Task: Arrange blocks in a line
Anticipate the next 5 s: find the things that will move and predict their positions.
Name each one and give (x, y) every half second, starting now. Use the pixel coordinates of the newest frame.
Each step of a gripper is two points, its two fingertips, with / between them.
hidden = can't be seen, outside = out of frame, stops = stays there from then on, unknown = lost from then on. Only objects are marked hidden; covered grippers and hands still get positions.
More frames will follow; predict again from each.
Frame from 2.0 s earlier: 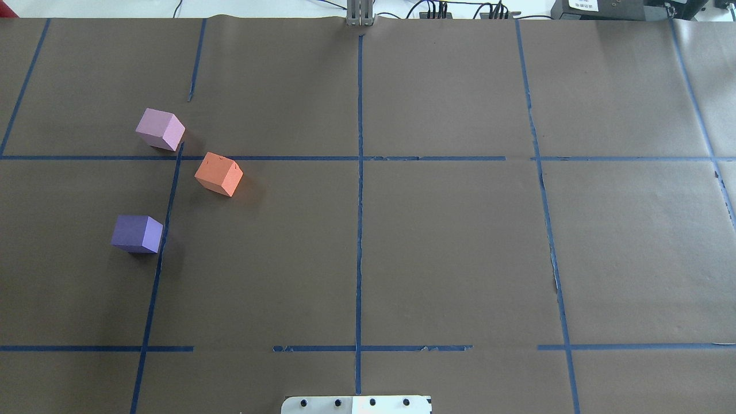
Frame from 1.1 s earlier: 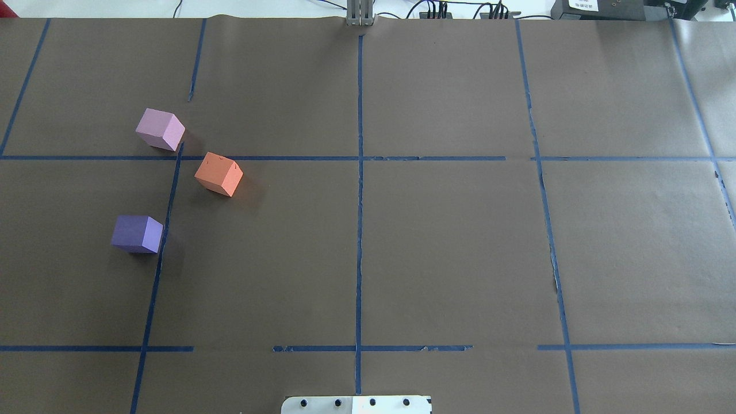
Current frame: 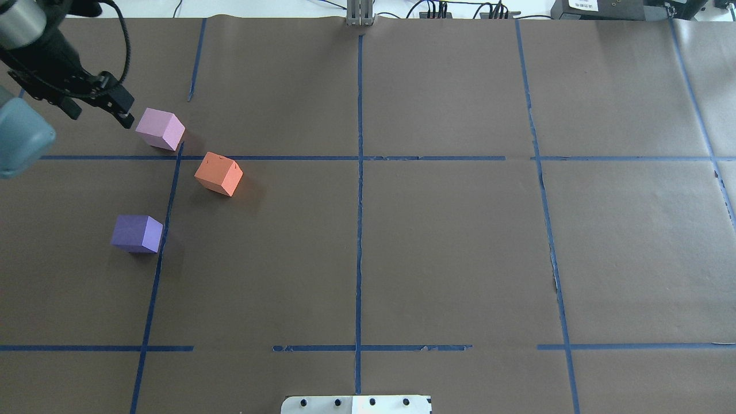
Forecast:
orange block: (219, 174) (219, 174) (219, 174) (219, 174) (219, 174) (219, 174) (219, 174) (218, 170) (189, 151) (132, 135) (103, 143)
robot's left gripper: (86, 120)/(133, 129) (135, 142)/(175, 154) (163, 153)/(200, 166) (182, 165)/(219, 175) (193, 166)/(229, 174) (198, 170)/(234, 178) (203, 172)/(238, 181) (210, 173)/(233, 178) (185, 151)/(209, 156) (124, 134)/(152, 138) (87, 143)/(114, 145)

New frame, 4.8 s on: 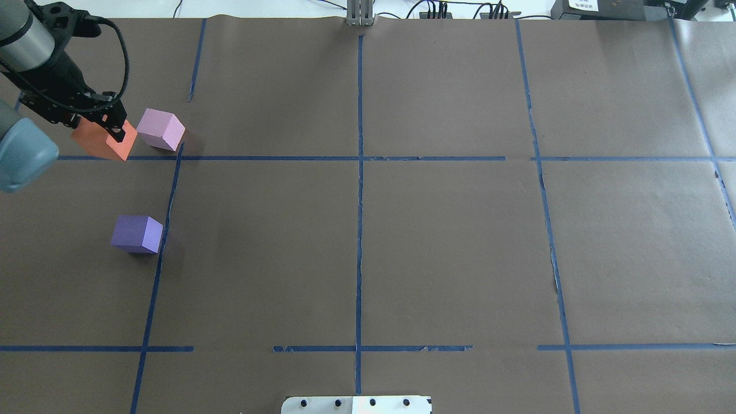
orange block: (105, 137) (107, 149) (130, 159) (139, 171) (137, 173) (138, 174) (141, 176) stops
robot's left gripper: (96, 136)/(124, 139) (93, 148)/(119, 149) (121, 160)/(145, 161) (130, 171)/(154, 172) (128, 175)/(151, 176) (130, 175)/(153, 176) (133, 177)/(156, 178) (134, 180)/(157, 181) (126, 179)/(161, 180) (118, 168)/(157, 169) (49, 114)/(93, 116)

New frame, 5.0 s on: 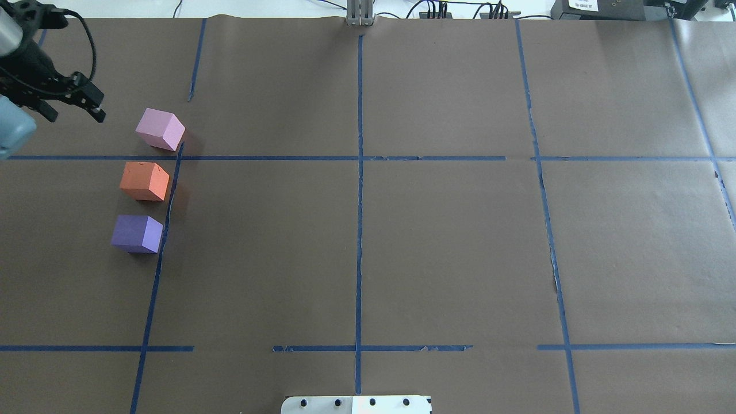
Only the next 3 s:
robot's left gripper: (40, 109)/(83, 112) outside outside outside outside stops

